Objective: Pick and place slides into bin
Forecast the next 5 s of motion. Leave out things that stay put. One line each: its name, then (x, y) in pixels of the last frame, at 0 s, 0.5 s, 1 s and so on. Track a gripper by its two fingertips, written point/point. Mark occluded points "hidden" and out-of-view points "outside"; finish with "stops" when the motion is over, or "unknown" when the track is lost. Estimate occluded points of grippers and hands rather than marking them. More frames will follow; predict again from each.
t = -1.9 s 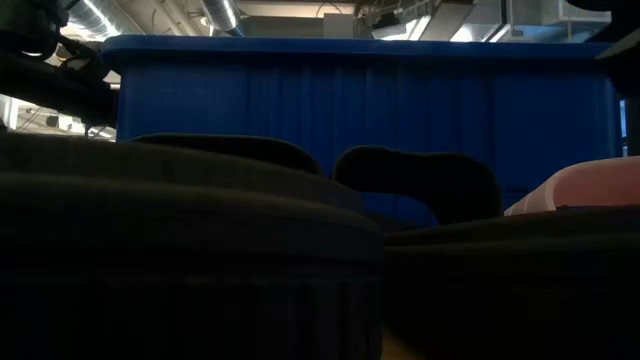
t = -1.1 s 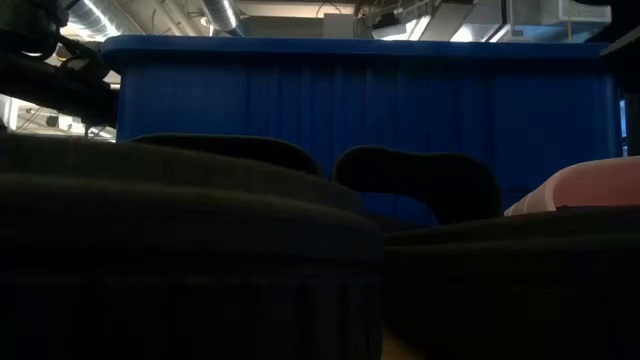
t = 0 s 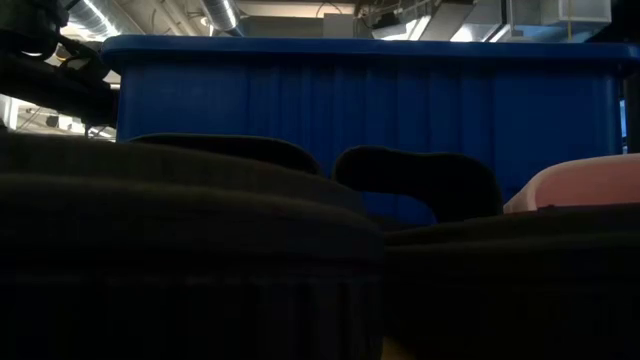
right gripper: outside outside outside (395, 160)/(407, 160) (395, 185)/(407, 185) (386, 187)/(417, 187) (377, 190)/(428, 190) (375, 178)/(430, 178) (379, 127)/(426, 127) (385, 64)/(411, 68) outside

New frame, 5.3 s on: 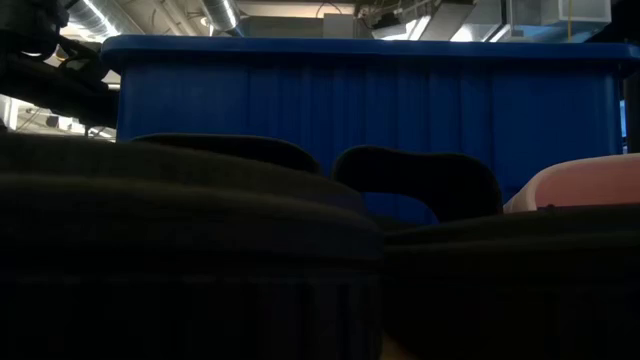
pink slide sandal: (585, 200) (585, 200) (585, 200) (585, 200) (588, 202) (586, 201) (586, 199) (612, 153) hidden hidden (371, 5)
right gripper: outside outside (580, 91)/(636, 104) (568, 147)/(622, 198) (552, 182)/(625, 215) (555, 189)/(608, 215) (580, 198)/(599, 211) (617, 140)/(630, 148) outside outside outside

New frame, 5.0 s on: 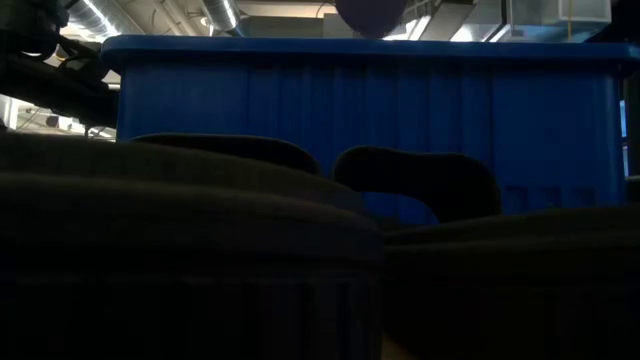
pink slide sandal: (371, 5) (394, 35) hidden hidden hidden hidden hidden hidden hidden hidden hidden
right gripper: outside outside outside (392, 138)/(404, 138) (392, 167)/(404, 167) (392, 176)/(404, 176) (392, 182)/(404, 182) (392, 185)/(404, 185) (392, 185)/(404, 185) (389, 185)/(408, 185) (377, 183)/(422, 183)

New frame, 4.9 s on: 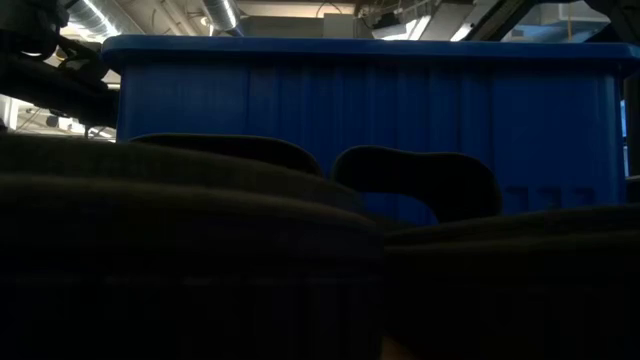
left gripper: (150, 112)/(150, 120) (150, 112)/(150, 120) (150, 112)/(150, 120) (150, 112)/(150, 120) (150, 111)/(150, 119) (150, 110)/(150, 118) (150, 109)/(150, 117) (150, 105)/(150, 113) (152, 59)/(151, 67) (155, 19)/(153, 26) (157, 20)/(155, 27)
right gripper: (378, 185)/(422, 185) (375, 177)/(424, 177) (372, 165)/(425, 165) (371, 127)/(419, 127) (369, 60)/(396, 59) outside outside outside outside outside outside

